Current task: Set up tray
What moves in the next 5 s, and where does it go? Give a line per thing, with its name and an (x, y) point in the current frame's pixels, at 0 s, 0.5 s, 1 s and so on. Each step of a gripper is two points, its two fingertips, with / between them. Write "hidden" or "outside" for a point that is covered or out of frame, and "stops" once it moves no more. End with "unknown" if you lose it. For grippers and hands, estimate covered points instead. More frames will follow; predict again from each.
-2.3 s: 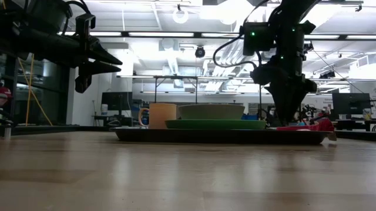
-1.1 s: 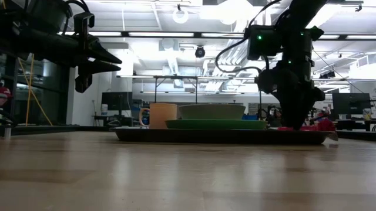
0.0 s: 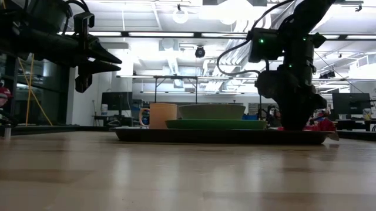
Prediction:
robot's right gripper: (288, 132)/(294, 135) (288, 133)/(294, 135) (288, 133)/(295, 136) (286, 134)/(293, 136) (283, 133)/(289, 135) (291, 140)/(299, 143) (293, 139)/(299, 141) (295, 137)/(301, 140) (291, 134)/(297, 136) (287, 132)/(293, 135) (283, 119)/(290, 122)

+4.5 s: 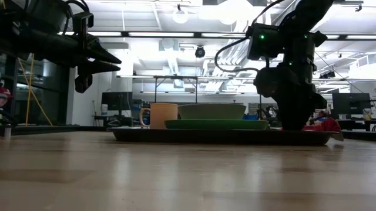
robot's left gripper: (121, 68)/(121, 61) (121, 68)/(121, 61) (121, 68)/(121, 61) (120, 73)/(121, 66) (109, 97)/(111, 91) (107, 99)/(111, 94) (119, 78)/(121, 73) (127, 47)/(127, 47) (122, 32)/(122, 32) (120, 19)/(120, 19) (119, 28)/(118, 27)
robot's right gripper: (287, 132)/(293, 135) (283, 119)/(290, 122) (297, 100)/(304, 103) (322, 97)/(328, 98) (317, 91)/(320, 92) (309, 80)/(309, 80) (295, 64)/(295, 64) (292, 48)/(292, 48) (296, 40)/(296, 40) (295, 37)/(295, 37) (286, 38)/(286, 38)

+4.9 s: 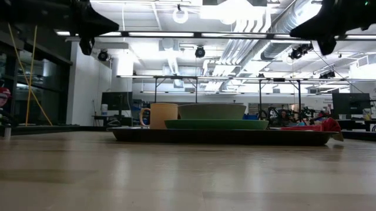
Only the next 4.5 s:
robot's left gripper: (119, 29)/(119, 26) (116, 44)/(116, 41) (113, 56)/(113, 55) (108, 76)/(108, 76) (103, 89)/(103, 88) (104, 90)/(103, 88) (104, 90)/(103, 88) (103, 88)/(102, 86) (102, 68)/(102, 66) (101, 56)/(100, 53)
robot's right gripper: (289, 34)/(289, 34) (286, 45)/(286, 45) (284, 57)/(284, 57) (285, 66)/(285, 66) (287, 70)/(287, 70) (290, 69)/(290, 69) stops

